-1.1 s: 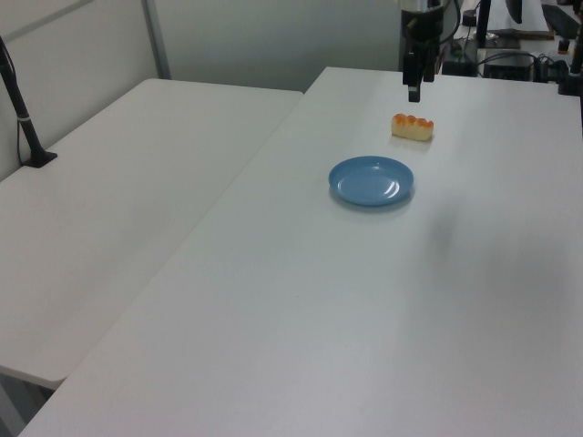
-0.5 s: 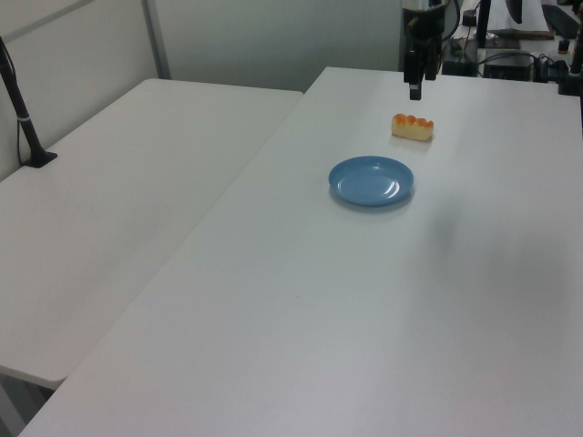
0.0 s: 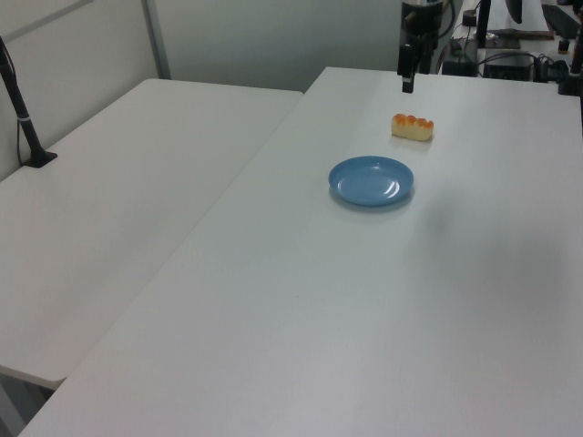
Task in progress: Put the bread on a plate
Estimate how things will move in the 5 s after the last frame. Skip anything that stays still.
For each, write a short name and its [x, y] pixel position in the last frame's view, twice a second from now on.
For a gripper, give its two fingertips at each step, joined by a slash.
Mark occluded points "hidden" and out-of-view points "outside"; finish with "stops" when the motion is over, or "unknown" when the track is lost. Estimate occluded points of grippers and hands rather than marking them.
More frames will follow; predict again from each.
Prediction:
golden bread loaf: [412, 127] [412, 127] [412, 127] [412, 127] [412, 126] [409, 111] [399, 78] [376, 96] [363, 121] [367, 151] [366, 171]
gripper: [423, 76]/[407, 94] [419, 73]/[399, 89] [420, 95]/[399, 111] [431, 108]/[412, 125] [427, 123]/[411, 139] [415, 115]/[409, 121] [407, 81]/[401, 85] [381, 104]/[375, 109] [371, 121]/[364, 128] [377, 159]/[371, 167] [377, 171]/[367, 183]

